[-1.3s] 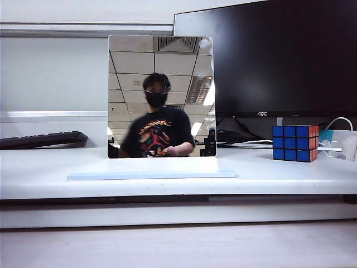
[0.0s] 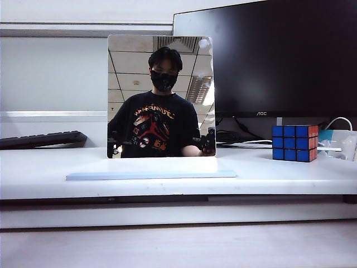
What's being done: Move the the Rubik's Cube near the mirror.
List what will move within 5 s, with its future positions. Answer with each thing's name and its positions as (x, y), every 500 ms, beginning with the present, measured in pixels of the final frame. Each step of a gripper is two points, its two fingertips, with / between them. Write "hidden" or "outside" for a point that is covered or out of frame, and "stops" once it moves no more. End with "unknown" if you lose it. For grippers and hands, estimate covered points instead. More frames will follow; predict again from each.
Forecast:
Rubik's Cube: (295, 143) (295, 143) (295, 143) (295, 143) (295, 143) (296, 143) (293, 141) (231, 126) (178, 124) (160, 137) (161, 146)
robot's left gripper: outside (14, 84)/(14, 84) stops
robot's right gripper: outside outside (300, 60)/(356, 79) (238, 95)/(289, 98) (265, 110)/(317, 113) (277, 140)/(327, 145) (277, 138)/(310, 143) (204, 106)/(238, 111) (160, 128)/(192, 136) (145, 132)/(179, 135) (141, 140)/(181, 143)

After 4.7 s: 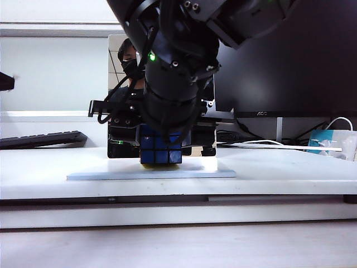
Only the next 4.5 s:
robot's left gripper: (14, 85)/(14, 84) (14, 85)/(14, 84) (8, 87)/(9, 87) outside outside stops
robot's right gripper: (141, 141)/(175, 144) (136, 139)/(181, 142) (153, 61)/(204, 68) outside outside outside outside outside outside outside

